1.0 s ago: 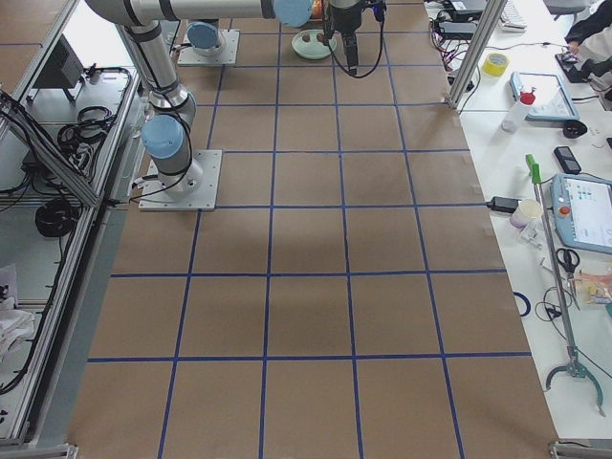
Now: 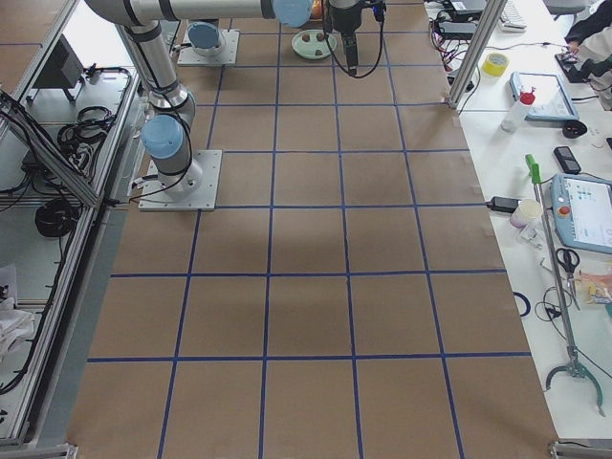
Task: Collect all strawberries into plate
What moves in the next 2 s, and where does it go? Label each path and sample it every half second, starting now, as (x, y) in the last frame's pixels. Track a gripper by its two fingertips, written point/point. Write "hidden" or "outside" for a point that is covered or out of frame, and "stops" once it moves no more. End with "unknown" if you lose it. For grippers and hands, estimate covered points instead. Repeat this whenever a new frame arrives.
robot's left gripper: (326, 27)/(326, 39) outside/(332, 10) outside outside outside

